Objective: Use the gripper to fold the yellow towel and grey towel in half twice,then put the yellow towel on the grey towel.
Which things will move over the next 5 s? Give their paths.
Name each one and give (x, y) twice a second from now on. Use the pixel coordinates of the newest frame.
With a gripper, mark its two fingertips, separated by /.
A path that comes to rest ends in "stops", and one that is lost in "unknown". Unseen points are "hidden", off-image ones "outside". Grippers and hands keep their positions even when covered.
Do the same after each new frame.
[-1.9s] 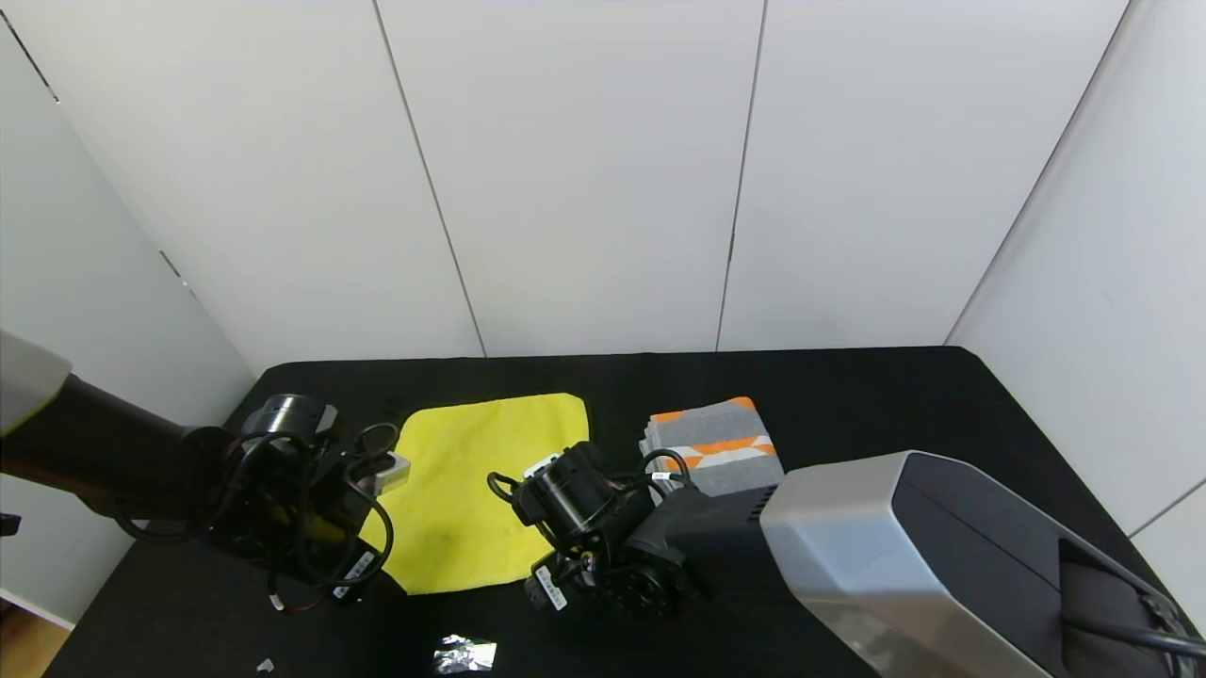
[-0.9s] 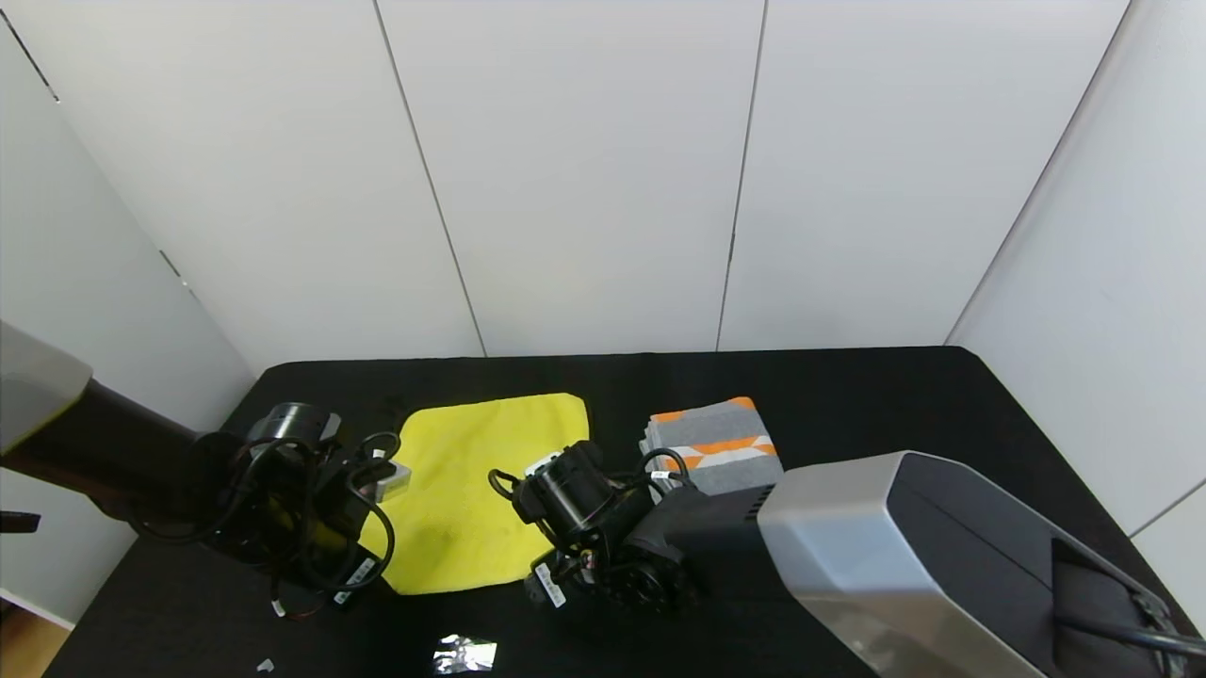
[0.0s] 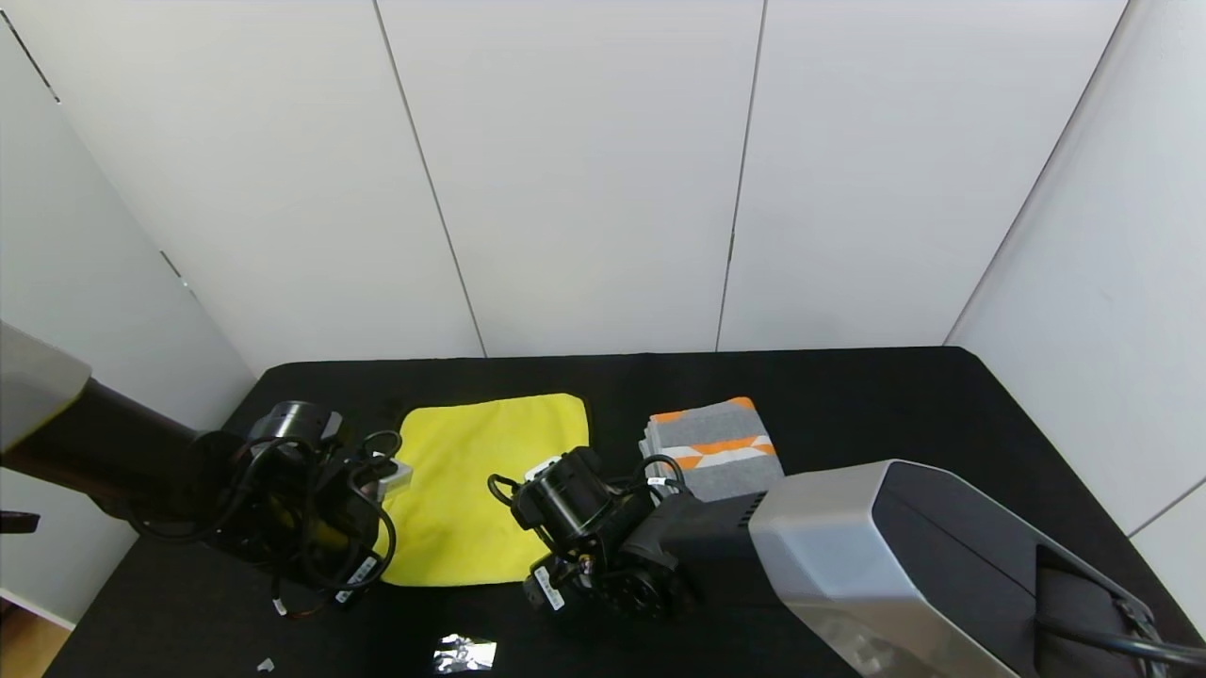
yellow towel: (480, 495) (480, 493) (480, 492) (480, 492) (480, 505) (475, 537) (471, 562) (471, 539) (469, 517) (469, 502) (473, 497)
robot's left gripper: (364, 578)/(368, 581) (366, 573)/(369, 575) (365, 567)/(369, 570) (366, 565)/(369, 568) (358, 581)/(362, 584) (336, 615)/(340, 618) (314, 654)/(318, 658) (320, 605)/(324, 608) (321, 550)/(325, 553) (340, 510)/(344, 512) (356, 491)/(360, 493)
robot's right gripper: (542, 577)/(610, 530) (560, 566)/(594, 542) (574, 556)/(578, 553) (574, 556)/(578, 553) (573, 570)/(578, 567) (577, 607)/(582, 604) (578, 646)/(583, 642) (577, 604)/(582, 601) (573, 547)/(578, 544) (566, 510)/(570, 508) (566, 485)/(570, 484)

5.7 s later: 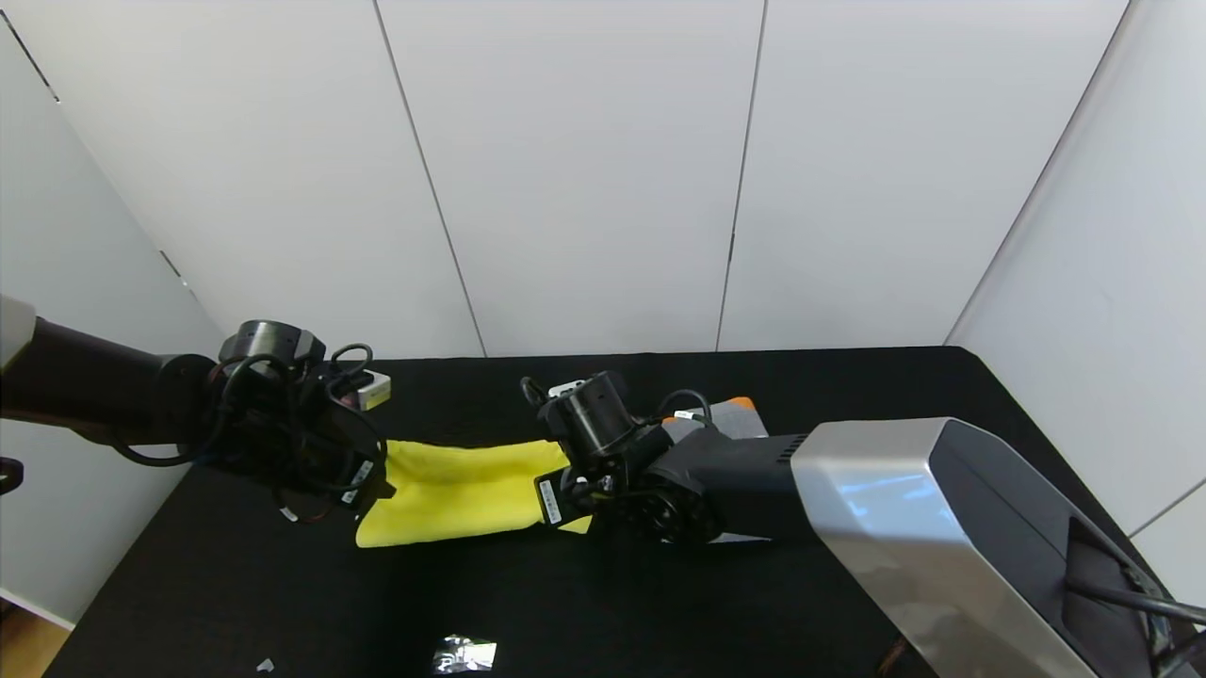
robot's left gripper: (354, 479)/(386, 493) (341, 471)/(393, 493) (329, 489)/(390, 508) (329, 498)/(395, 504) (330, 515)/(395, 517) (336, 517)/(399, 515) (344, 516)/(406, 511) (351, 516)/(412, 511) (366, 518)/(399, 515) (381, 514)/(384, 514) (373, 504)/(376, 504)
robot's right gripper: (554, 487)/(587, 475) (537, 496)/(595, 474) (524, 497)/(593, 470) (511, 497)/(587, 467) (524, 517)/(604, 481) (530, 519)/(611, 483) (532, 520)/(613, 484) (533, 522)/(614, 486) (533, 525)/(614, 488) (535, 529)/(615, 492) (540, 532)/(621, 495)

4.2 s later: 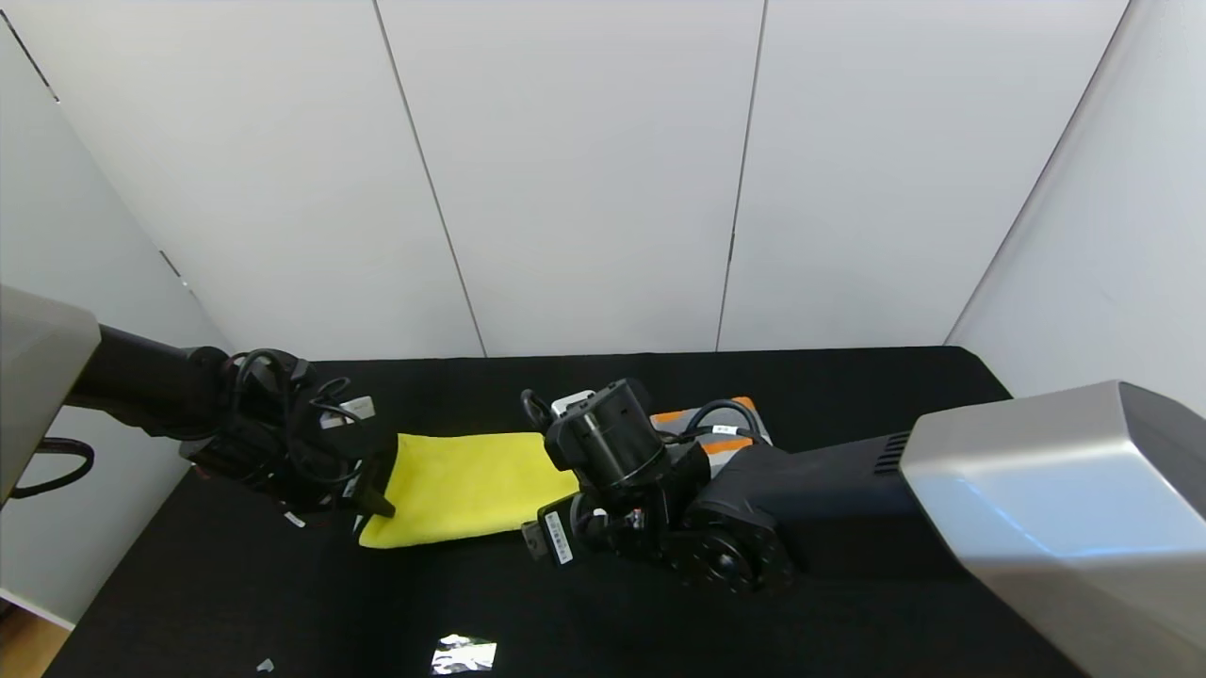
yellow towel: (480, 486) (478, 484) (476, 482) (473, 484) (460, 486) (454, 487) (465, 487) (477, 486) (490, 485) (500, 486) (504, 490)
robot's left gripper: (377, 517)/(389, 516) (379, 509)/(382, 509) (369, 506)/(372, 506) (365, 511)/(369, 511) (345, 507)/(349, 508) (319, 504)/(322, 505) (338, 472)/(341, 473) (392, 458)/(395, 459) (442, 460)/(446, 462) (478, 482)/(482, 484) (510, 505)/(514, 507)
robot's right gripper: (534, 526)/(614, 489) (536, 529)/(616, 492) (544, 535)/(625, 497) (545, 535)/(625, 497) (563, 544)/(643, 505) (589, 550)/(668, 511) (621, 544)/(701, 506) (645, 538)/(727, 506) (649, 533)/(731, 505) stops

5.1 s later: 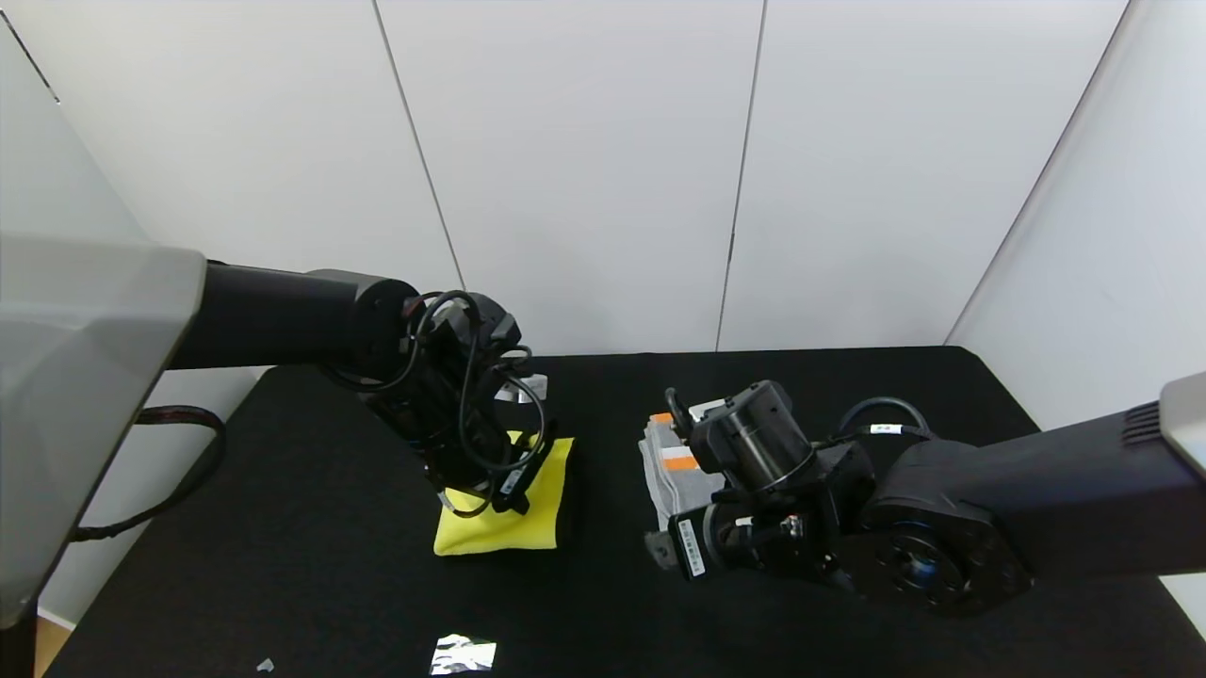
robot's left gripper: (514, 508)/(517, 509) (518, 503)/(540, 509) (509, 488)/(561, 502) (491, 458)/(556, 471) (434, 442)/(505, 455) (389, 445)/(463, 458) (371, 453)/(446, 465) (365, 461)/(441, 472) (361, 461)/(438, 472) (355, 471)/(430, 481) (351, 472)/(426, 483)
robot's right gripper: (657, 540)/(739, 512) (658, 544)/(740, 515) (656, 547)/(739, 518) (646, 541)/(730, 515) (604, 501)/(690, 487) (553, 483)/(637, 483) (523, 484)/(603, 490) (515, 490)/(592, 494) (502, 508)/(580, 509) (499, 528)/(577, 523) (521, 527)/(565, 523)

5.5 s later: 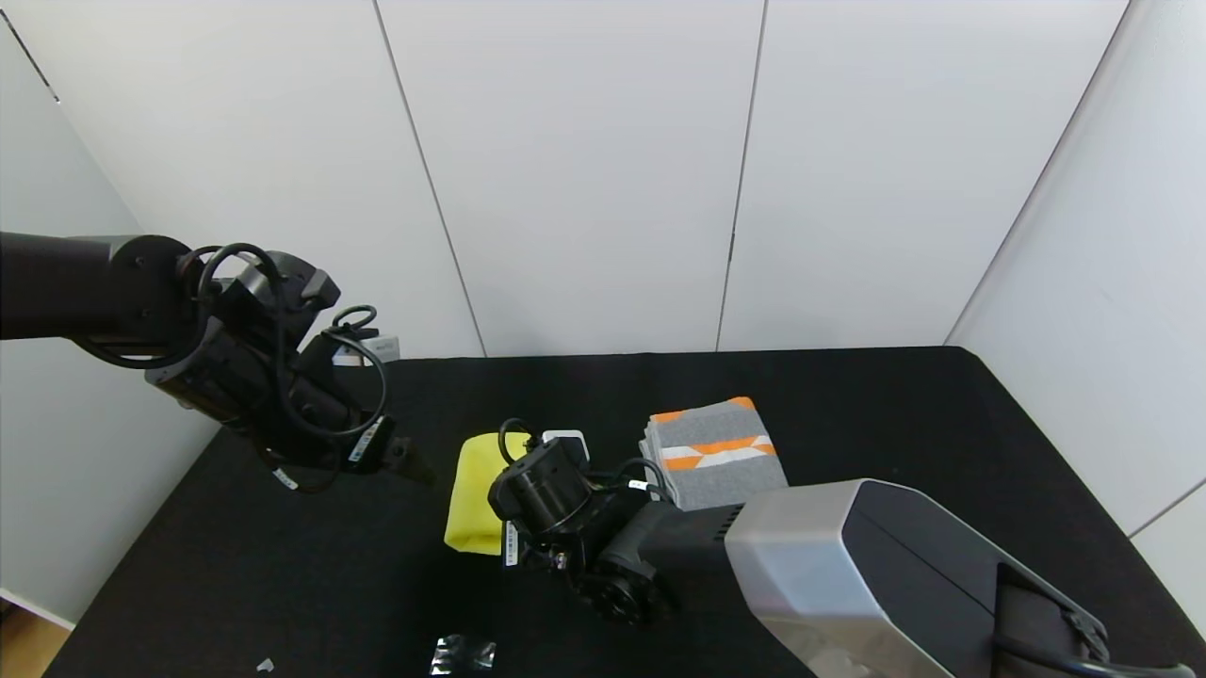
yellow towel: (514, 495) (520, 488) (540, 461) (586, 440) (636, 421) (686, 401) (706, 423) (711, 452) (714, 460) stops
robot's left gripper: (353, 473)/(427, 484) (351, 470)/(426, 482) (351, 468)/(426, 480) (353, 471)/(428, 484) (358, 476)/(433, 492) (361, 477)/(436, 493) stops
robot's right gripper: (539, 523)/(546, 522) (538, 510)/(546, 509) (548, 469)/(556, 467) (590, 410)/(597, 407) (641, 382)/(648, 379) (699, 396)/(705, 393) (727, 421)/(732, 417) (741, 473)/(746, 468) (734, 506)/(757, 483) (731, 509)/(775, 473) (751, 539)/(809, 503)

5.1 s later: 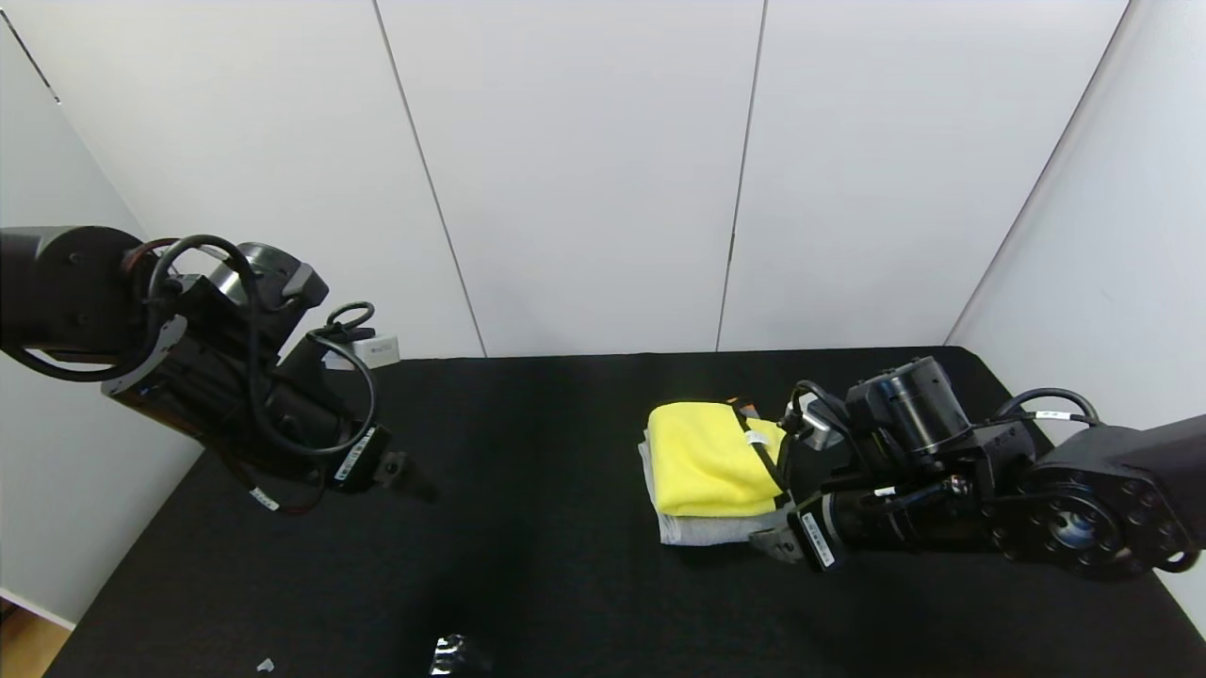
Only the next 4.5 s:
robot's left gripper: (353, 483)/(429, 500) (345, 487)/(421, 507) (317, 500)/(399, 532) (218, 540)/(315, 590) (102, 621)/outside (7, 674)/outside outside outside outside outside
robot's right gripper: (758, 539)/(818, 502) (806, 537)/(877, 500) (883, 520)/(975, 496) (1003, 561)/(1110, 539) (1155, 633)/outside outside outside outside outside outside

